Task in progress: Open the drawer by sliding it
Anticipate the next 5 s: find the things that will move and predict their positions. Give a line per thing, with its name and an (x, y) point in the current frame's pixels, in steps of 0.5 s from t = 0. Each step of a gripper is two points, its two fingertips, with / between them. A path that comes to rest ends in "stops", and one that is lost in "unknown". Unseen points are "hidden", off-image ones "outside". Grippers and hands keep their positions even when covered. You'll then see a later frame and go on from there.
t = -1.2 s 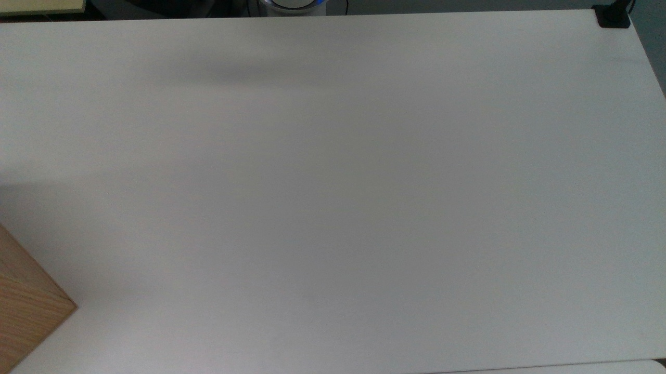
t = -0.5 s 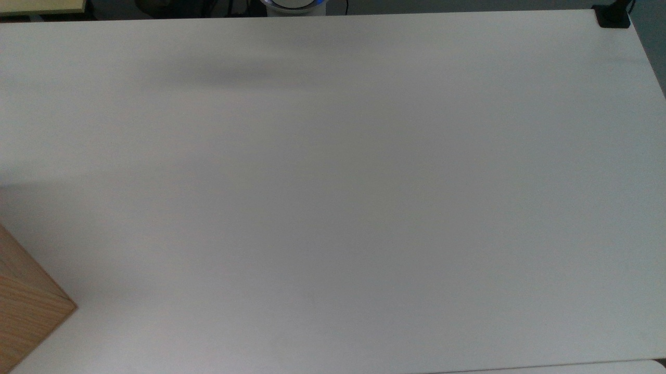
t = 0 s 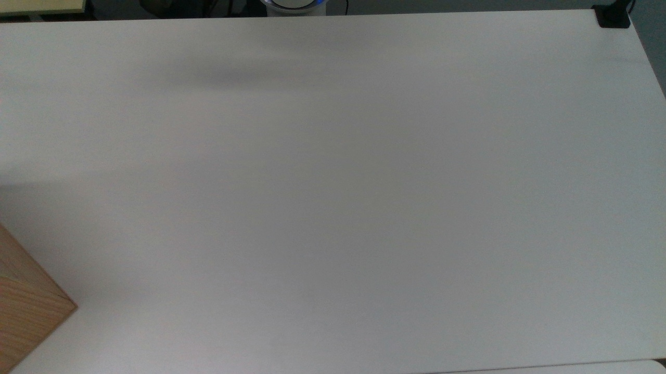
wooden drawer with black handle: (3, 267) (3, 267) (3, 267) (3, 267) (3, 267) (3, 267) (3, 267) (3, 267) (4, 266) (10, 241) (21, 194)
gripper: outside/(164, 9) (108, 3)/(161, 12) (77, 22)/(139, 22) (36, 52)/(107, 46) outside/(56, 100) outside/(2, 138) outside outside outside outside (23, 109)/(34, 108)

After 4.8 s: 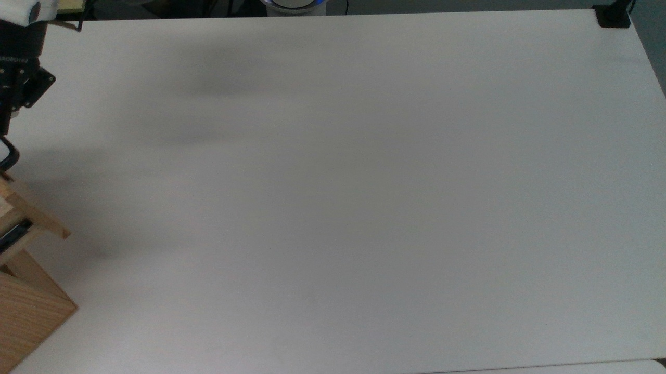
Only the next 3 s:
wooden drawer with black handle: (15, 211) (31, 169) stops
gripper: outside (71, 76)/(74, 75) (129, 45)/(137, 41) (172, 26)/(199, 22) (188, 14)/(242, 16) (194, 10)/(248, 11) (200, 14)/(253, 14)

